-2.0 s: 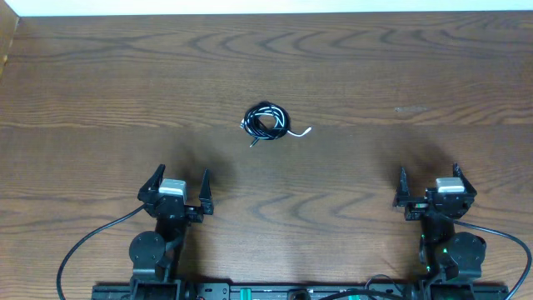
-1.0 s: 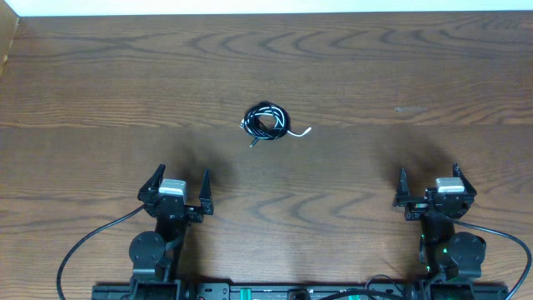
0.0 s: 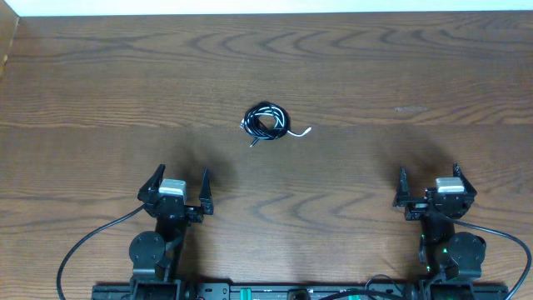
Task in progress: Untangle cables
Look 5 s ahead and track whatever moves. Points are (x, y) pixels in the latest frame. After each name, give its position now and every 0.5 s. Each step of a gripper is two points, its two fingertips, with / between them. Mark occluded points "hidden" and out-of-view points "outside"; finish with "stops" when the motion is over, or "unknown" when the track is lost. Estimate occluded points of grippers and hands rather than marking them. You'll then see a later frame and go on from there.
black cable: (266, 122) (266, 122) (266, 122) (266, 122) (266, 122) (266, 122) (266, 122) (271, 123) (294, 151) (315, 159) (320, 146)
white cable: (270, 122) (270, 122) (270, 122) (270, 122) (270, 122) (270, 122) (270, 122) (275, 126) (299, 155) (319, 163) (323, 148)
robot's left gripper: (166, 167)/(207, 172) (166, 167)/(207, 172) (166, 174)/(206, 176) (169, 165)/(209, 166) (169, 161)/(210, 154) (178, 101)/(220, 95) (224, 108)/(258, 100) (252, 124)/(257, 123) (277, 147)/(279, 147) (301, 150)/(303, 151) (306, 131)/(308, 131)
robot's right gripper: (402, 168)/(451, 165) (402, 167)/(451, 165) (409, 168)/(457, 171) (410, 153)/(457, 159) (399, 145)/(446, 147) (398, 145)/(444, 145) (397, 145)/(444, 145) (398, 142)/(444, 142) (372, 146)/(406, 145) (337, 160)/(365, 152) (332, 163)/(355, 154)

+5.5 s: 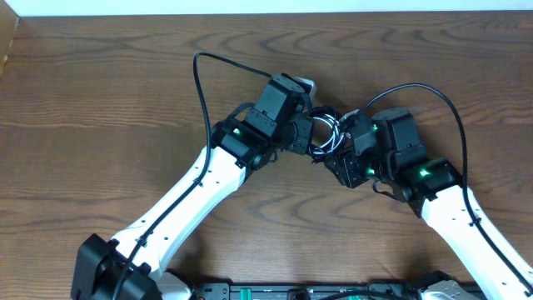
black cable: (325, 133) (322, 131) (326, 130) (317, 133) (306, 145) (290, 150) (286, 153) (290, 156) (291, 155) (296, 156) (299, 163)
white cable: (327, 134) (324, 133) (328, 133) (318, 135) (308, 148) (292, 155) (287, 158) (291, 162) (294, 159) (300, 154) (302, 163)
robot's left gripper: (306, 125)/(308, 126) (309, 131)/(311, 131) (328, 133)/(330, 133) (320, 141)/(321, 142) (299, 137)/(300, 137) (281, 151)/(283, 151) (277, 150)/(278, 150) (278, 151)/(280, 151) (278, 152)/(280, 152) (276, 155)/(277, 156) (293, 158)/(294, 158)
robot's right gripper: (325, 161)/(341, 153) (326, 151)/(336, 147) (323, 157)/(334, 151) (327, 144)/(327, 144) (324, 159)/(341, 149) (330, 158)/(351, 147) (304, 173)/(321, 160) (295, 175)/(305, 167) (298, 171)/(298, 171) (358, 141)/(362, 141) (343, 145)/(365, 142)

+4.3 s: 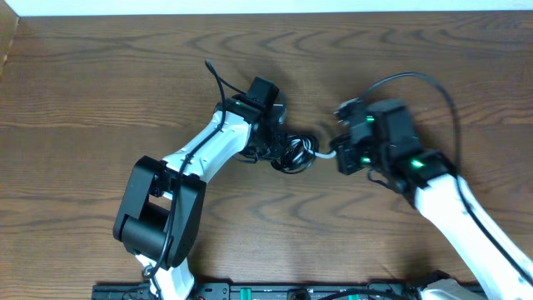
black cable: (295, 153) (298, 160) (300, 167) (303, 174) (301, 172) (300, 169) (298, 167) (304, 175) (303, 178) (305, 171) (307, 158)
white cable: (300, 152) (301, 160) (303, 168) (305, 177) (303, 174) (302, 172) (301, 169) (309, 177) (308, 180) (307, 176) (305, 167)
robot's left gripper: (277, 155)/(279, 155) (282, 155)/(283, 156) (301, 161)/(302, 161) (301, 161)/(302, 161) (299, 161)/(300, 162) (275, 161)/(276, 161) (285, 163)/(286, 163) (297, 170)/(299, 170) (298, 170)/(299, 170) (297, 170)/(298, 170) (281, 169)/(282, 170)
robot's right gripper: (329, 145)/(329, 145) (355, 147)/(379, 145) (320, 156)/(333, 153) (315, 162)/(317, 161) (309, 157)/(309, 157) (343, 139)/(343, 139) (360, 131)/(372, 132) (328, 145)/(341, 147) (317, 149)/(323, 151) (318, 158)/(318, 158) (332, 125)/(332, 125)

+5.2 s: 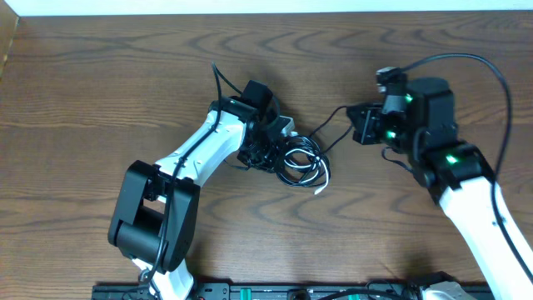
black cable: (308, 153) (300, 159) (300, 159) (300, 159) (307, 157) (310, 154) (307, 151) (303, 150) (305, 148) (301, 147) (300, 139)
white cable: (305, 164) (298, 171) (298, 171) (298, 171) (299, 171) (297, 167) (296, 160) (300, 159) (297, 159) (290, 157) (289, 151)
robot's left gripper: (281, 169)/(282, 169) (279, 170)/(280, 170) (279, 170)/(280, 170) (279, 170)/(280, 170) (279, 170)/(280, 170) (282, 170)/(283, 170) (288, 154)/(289, 155) (304, 143)/(305, 144) (304, 139)/(305, 139) (303, 138)/(304, 139) (306, 123)/(307, 124)
robot's right gripper: (351, 108)/(351, 108) (402, 112)/(414, 114) (328, 142)/(344, 143) (322, 148)/(322, 148) (400, 87)/(424, 92) (321, 142)/(347, 134) (324, 131)/(351, 128) (307, 149)/(334, 146) (295, 172)/(318, 164) (287, 178)/(305, 167) (298, 159)/(298, 159)

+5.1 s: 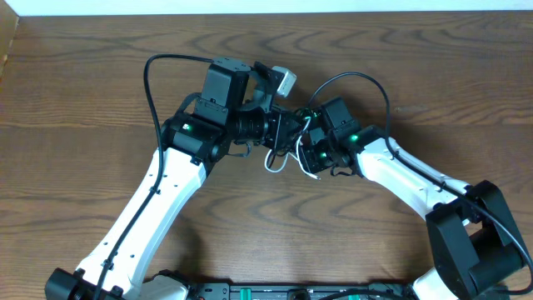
black cable: (300, 137) (298, 142) (289, 145) (281, 149) (278, 157) (276, 158) (274, 156) (272, 146) (265, 145) (264, 141) (275, 130)
white cable: (289, 150) (293, 144) (297, 145) (296, 149) (291, 162) (291, 163) (291, 160) (287, 148) (285, 150) (285, 147) (290, 137)
robot's left gripper: (302, 122)/(303, 122) (235, 124)/(237, 124) (162, 118)/(183, 110) (229, 122)/(254, 119) (283, 146)/(311, 147) (291, 161)/(311, 162) (297, 154)/(314, 150) (259, 148)/(287, 136) (281, 153)/(304, 133) (282, 147)/(304, 128) (280, 117)/(282, 116)
robot's right gripper: (303, 158)/(303, 158) (352, 148)/(352, 148) (365, 150)/(365, 150) (341, 152)/(341, 152) (340, 162)/(340, 162) (339, 163)/(339, 163) (336, 163)/(336, 163) (326, 141)/(326, 141) (318, 142)/(318, 142) stops

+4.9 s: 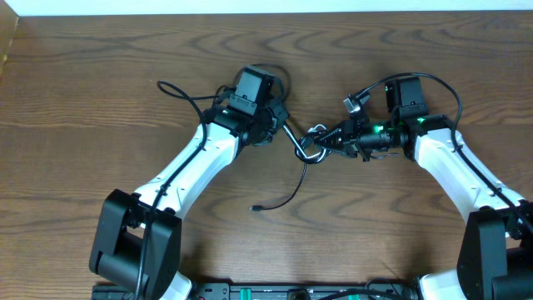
black cable: (273, 130) (280, 133) (280, 138) (275, 138) (276, 138) (281, 134) (285, 131) (285, 131) (283, 135) stops
white cable: (287, 135) (299, 144) (304, 152) (299, 155) (301, 156) (302, 156) (303, 156) (300, 154) (297, 161) (296, 167) (296, 167)
robot's left gripper: (280, 117)/(281, 116) (279, 131)/(281, 130) (282, 148)/(305, 140) (282, 159)/(306, 148) (294, 164)/(317, 152) (302, 145)/(315, 139) (299, 150)/(306, 148) (299, 144)/(301, 144) (291, 135)/(293, 135) (290, 140)/(292, 140) (290, 140)/(292, 139)
robot's right gripper: (316, 143)/(316, 143) (334, 157)/(334, 157) (329, 159)/(329, 159) (322, 161)/(322, 161) (321, 161)/(321, 161) (320, 161)/(320, 161) (319, 161)/(319, 161) (321, 162)/(321, 162) (337, 159)/(351, 162) (313, 165)/(319, 165) (314, 173)/(319, 172)

